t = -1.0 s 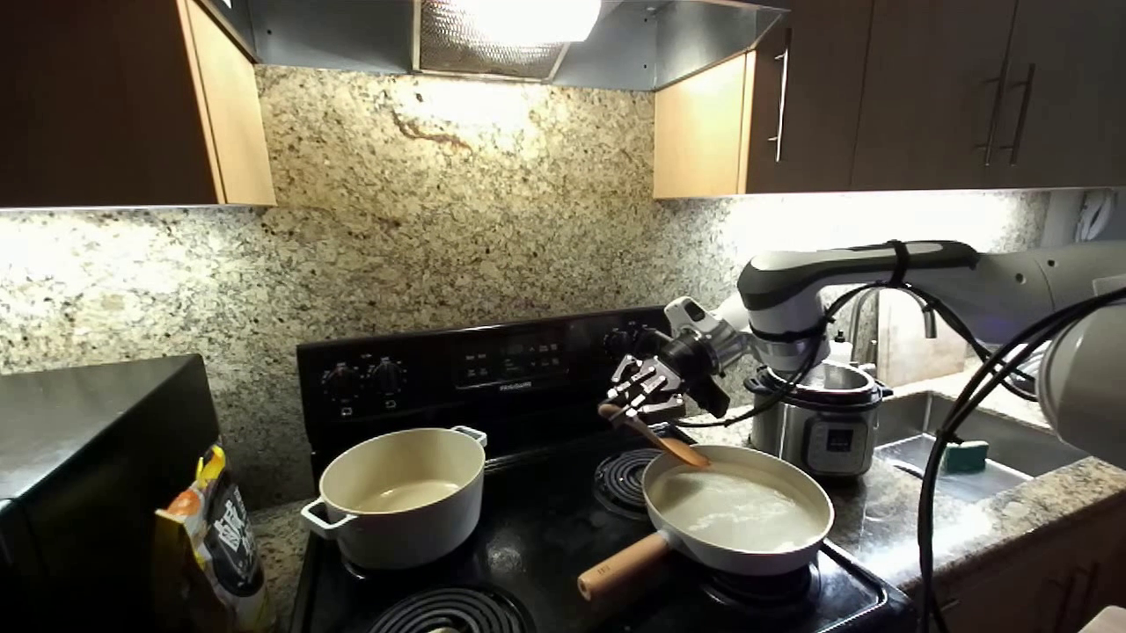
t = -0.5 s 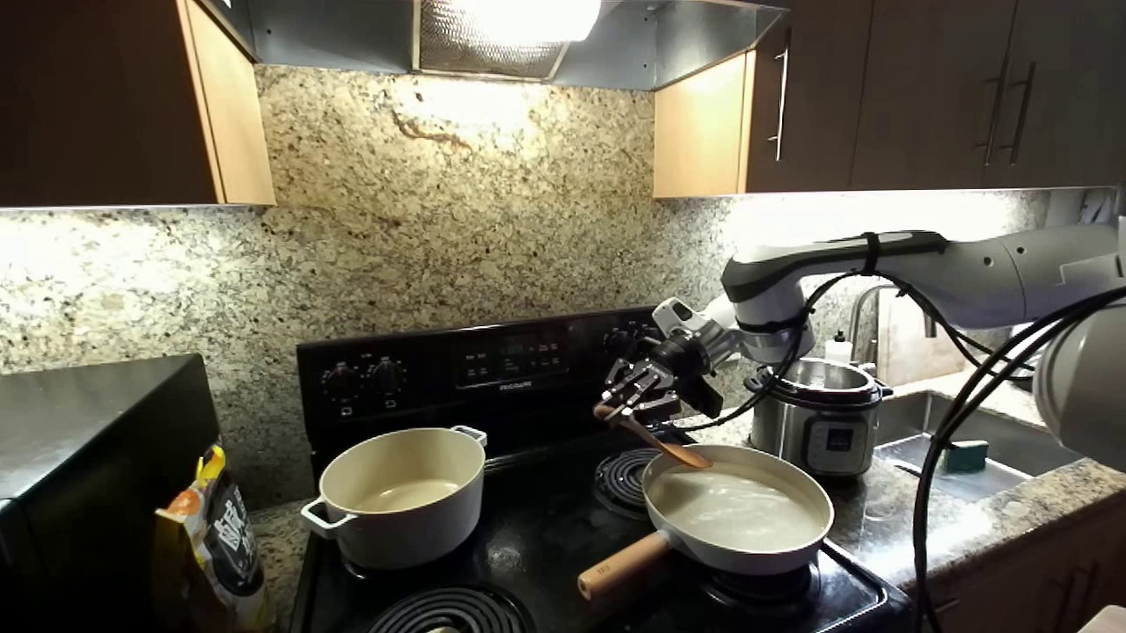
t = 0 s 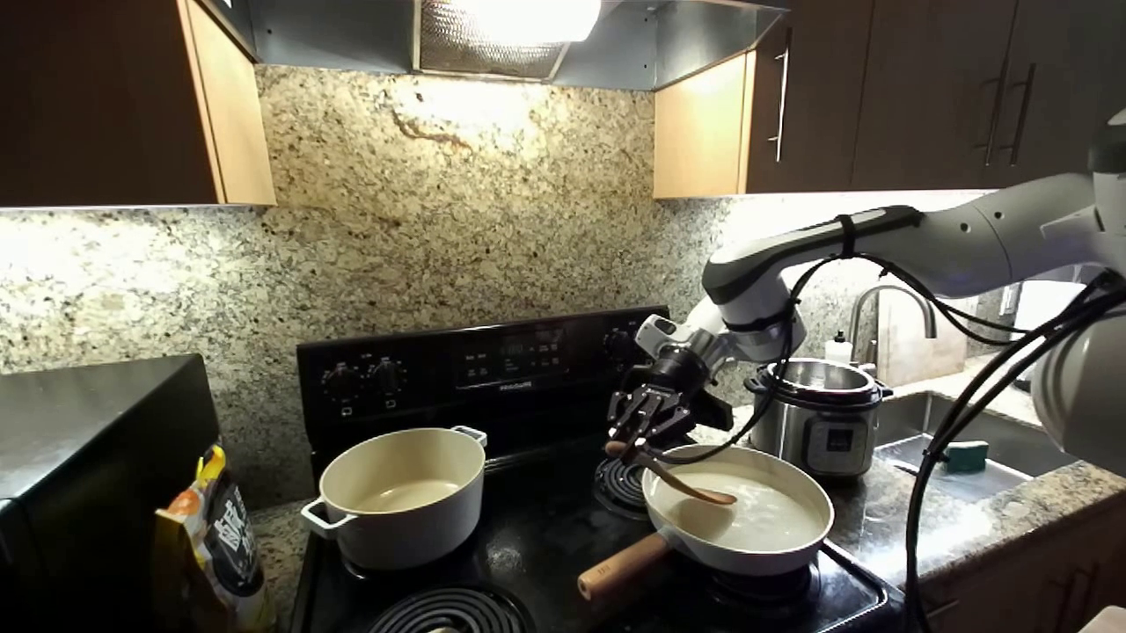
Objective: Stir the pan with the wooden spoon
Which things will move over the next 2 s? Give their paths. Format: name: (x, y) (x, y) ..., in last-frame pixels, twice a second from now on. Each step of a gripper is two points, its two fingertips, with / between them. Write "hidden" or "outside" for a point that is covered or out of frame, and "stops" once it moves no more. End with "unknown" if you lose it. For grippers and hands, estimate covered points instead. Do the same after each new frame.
wooden spoon: (672, 478) (700, 500) (742, 531) (740, 520) (737, 510)
gripper: (610, 456)/(624, 461) (626, 491)/(640, 491) (666, 508)/(685, 503) (683, 502)/(717, 490) (669, 468)/(707, 476)

